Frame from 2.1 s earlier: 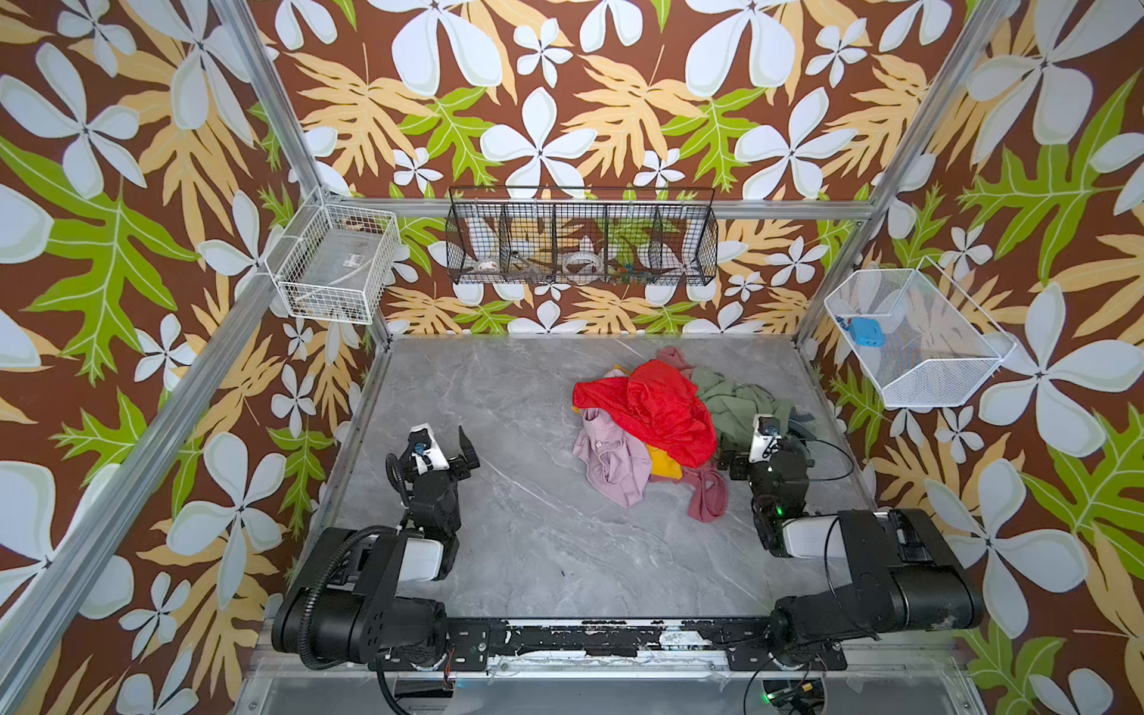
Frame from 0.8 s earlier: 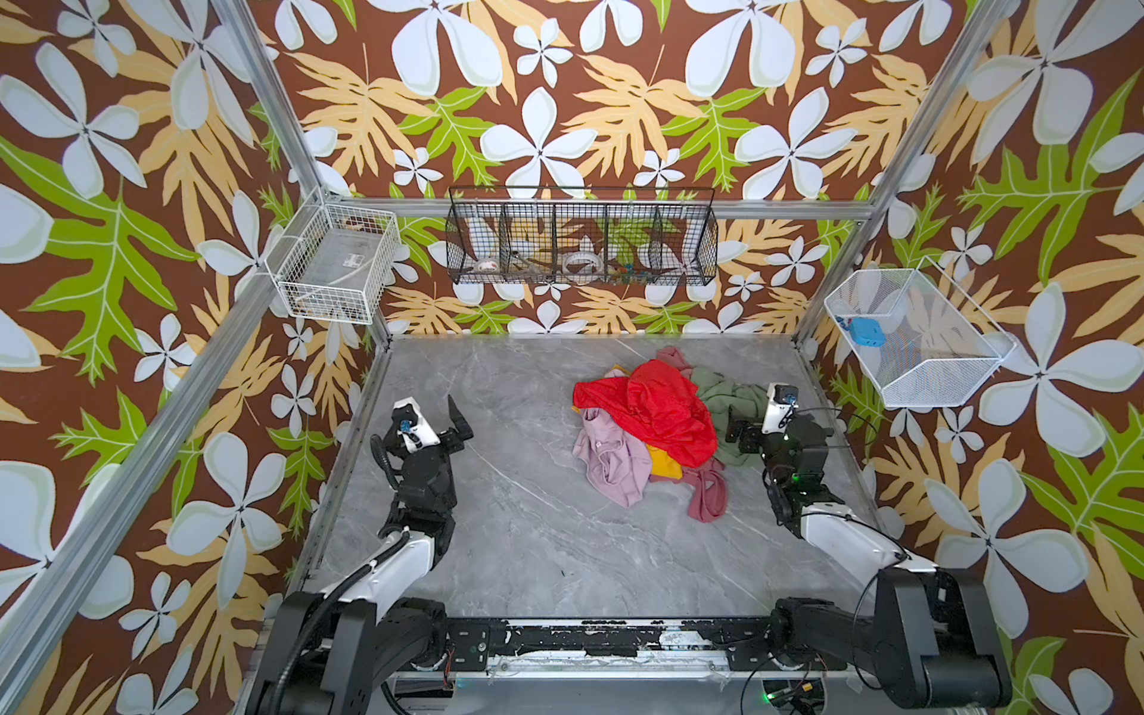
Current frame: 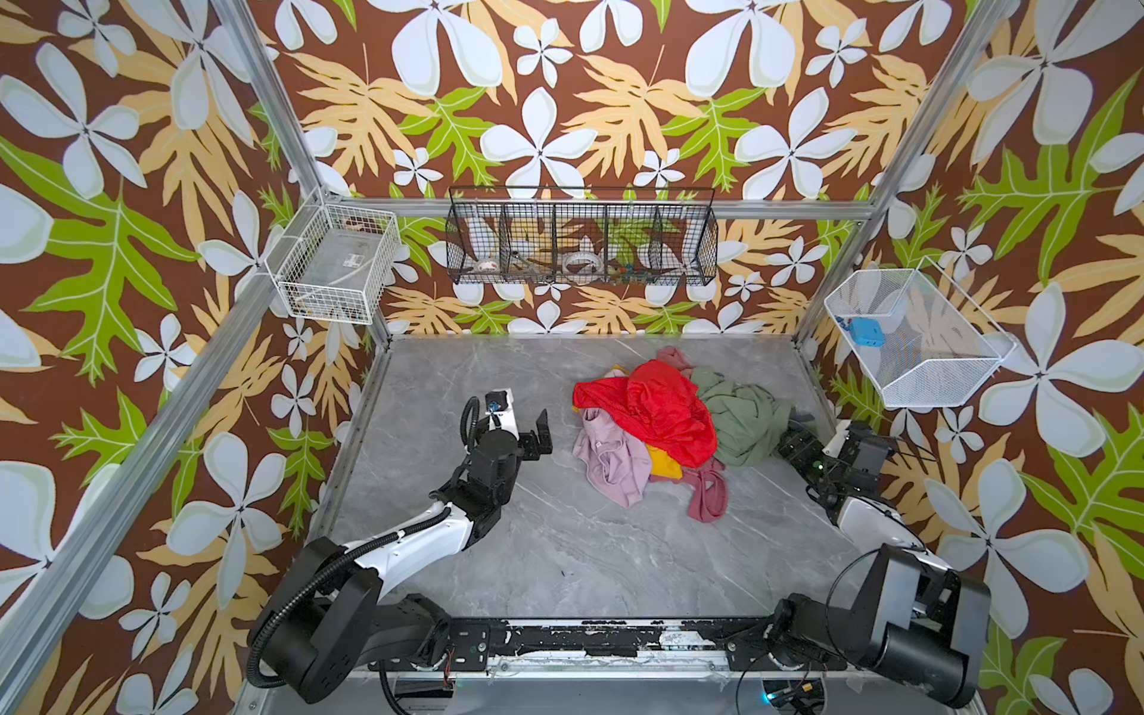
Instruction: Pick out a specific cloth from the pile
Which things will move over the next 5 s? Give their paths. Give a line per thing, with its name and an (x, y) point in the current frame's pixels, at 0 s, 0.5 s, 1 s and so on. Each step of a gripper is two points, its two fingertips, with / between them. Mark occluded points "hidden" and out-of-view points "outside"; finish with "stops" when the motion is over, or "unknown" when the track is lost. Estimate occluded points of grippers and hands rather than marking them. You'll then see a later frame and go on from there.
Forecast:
green cloth with blue trim: (740, 416) (740, 416) (740, 416) (740, 416) (740, 415) (740, 414) (741, 413) (744, 413) (757, 394) (758, 387) (745, 406)
robot's left gripper: (499, 414)/(545, 412) (510, 417)/(555, 420) (513, 420)/(557, 423) (510, 428)/(554, 431) (512, 430)/(556, 433) (530, 431)/(573, 437) (550, 427)/(592, 434) (566, 425)/(608, 435) (576, 427)/(617, 438) (607, 416)/(648, 436) (659, 398)/(693, 427)
robot's right gripper: (783, 435)/(805, 459) (790, 445)/(807, 471) (794, 439)/(809, 465) (787, 441)/(788, 443) (790, 408)/(791, 409) (791, 389)/(792, 389) (805, 375)/(806, 376) (787, 372)/(788, 373) (817, 328)/(818, 328) (779, 312)/(780, 312) (744, 350)/(745, 350)

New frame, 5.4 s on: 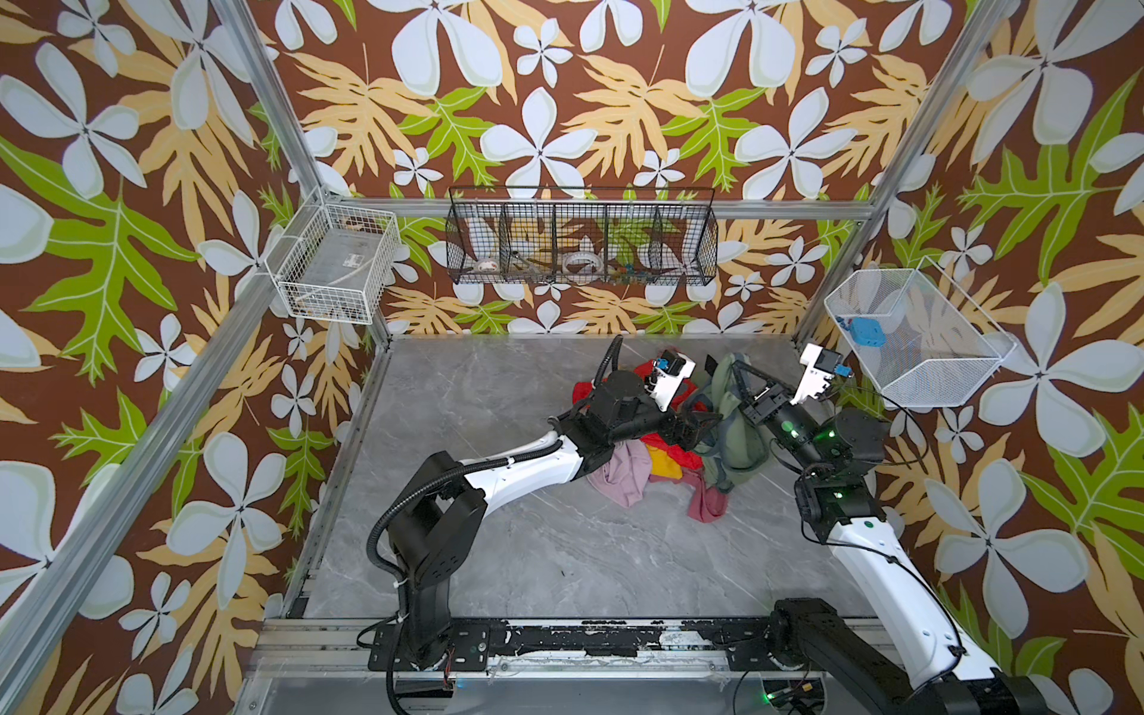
green cloth with blue trim: (735, 420) (729, 424) (731, 424) (738, 415) (731, 395) (737, 386) (755, 373) (760, 381) (685, 363) (579, 356) (461, 348)
robot's left gripper: (687, 387)/(721, 417) (705, 384)/(736, 413) (724, 395)/(726, 397) (738, 386)/(740, 388) (736, 358)/(738, 360) (746, 338)/(748, 340) (769, 312)/(771, 315) (784, 261)/(786, 264) (684, 228)/(687, 231) (513, 234)/(517, 235) (411, 226)/(415, 227)
robot's right gripper: (734, 363)/(735, 363) (728, 370)/(729, 370) (747, 381)/(757, 383) (780, 407)/(827, 428) (786, 426)/(832, 449) (784, 437)/(829, 460) (783, 440)/(828, 464) (782, 443)/(827, 467) (783, 442)/(828, 467) (775, 439)/(817, 461) (768, 436)/(808, 456)

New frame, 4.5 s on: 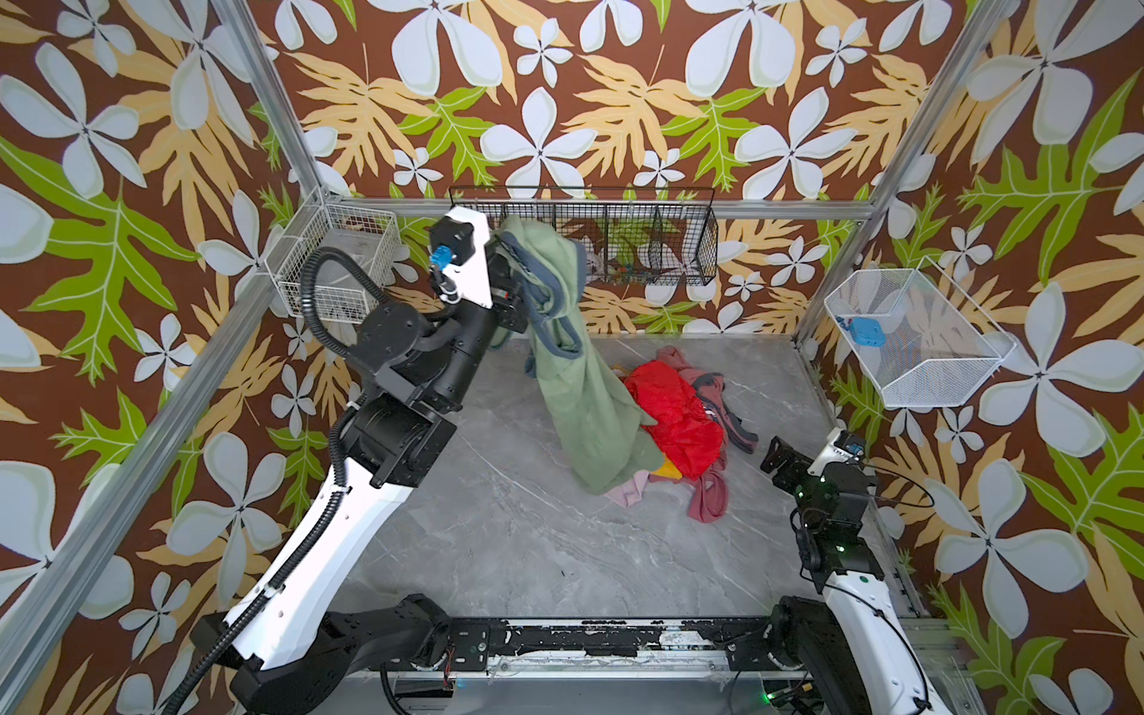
green cloth with blue trim: (579, 356) (461, 348) (443, 362) (468, 391) (467, 408) (465, 419) stops
robot's left gripper: (513, 234)/(517, 235) (411, 226)/(415, 227) (445, 280)/(449, 280) (480, 328)/(482, 328) (451, 357)/(454, 356) (429, 383)/(431, 382) (457, 401)/(459, 400) (475, 423)/(489, 419) (460, 432)/(494, 425) (440, 425)/(483, 413) (459, 415)/(504, 409)

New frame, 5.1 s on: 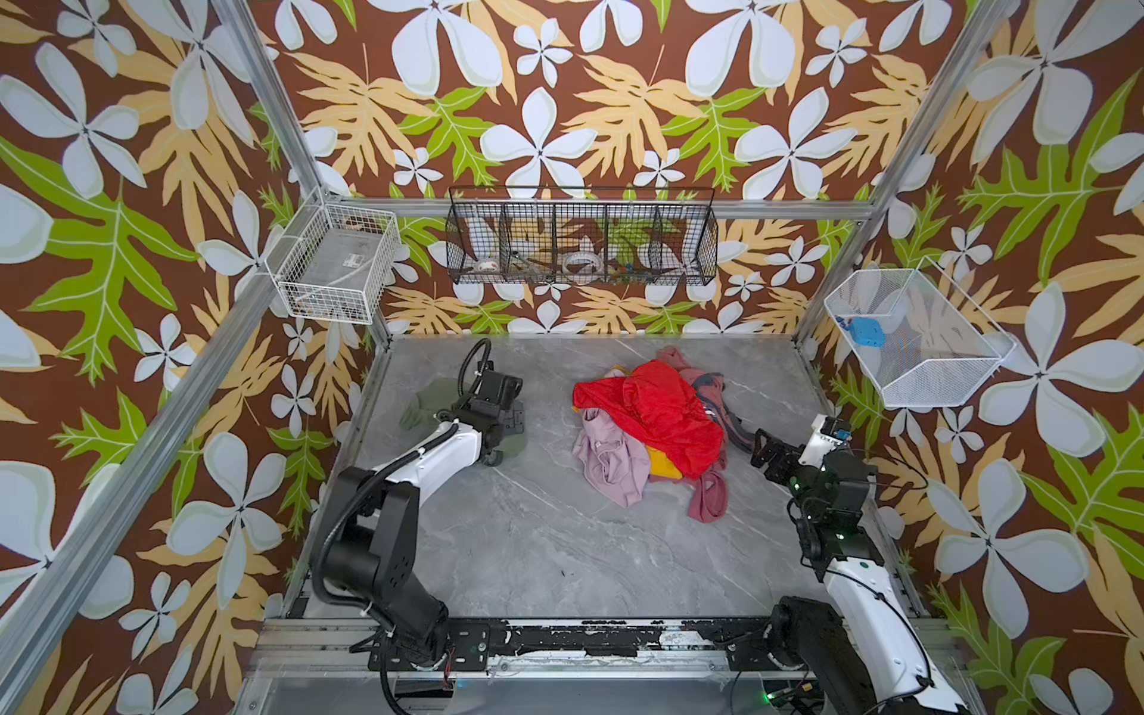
green cloth with blue trim: (465, 422) (467, 421) (469, 415) (479, 406) (487, 392) stops
robot's left gripper: (466, 416)/(510, 413) (458, 427)/(498, 426) (487, 422)/(495, 422) (497, 401)/(504, 401) (507, 387)/(514, 387) (507, 391)/(519, 392) (485, 387)/(523, 388) (477, 387)/(518, 385) (441, 419)/(486, 408) (414, 432)/(459, 415) (413, 439)/(459, 424)
robot's right gripper: (758, 431)/(798, 446) (756, 434)/(797, 447) (758, 432)/(799, 445) (760, 429)/(801, 443) (760, 427)/(801, 441) (755, 437)/(795, 451) (755, 433)/(797, 445) (753, 438)/(798, 447) (737, 435)/(782, 439) (725, 435)/(772, 434) (721, 441)/(767, 440)

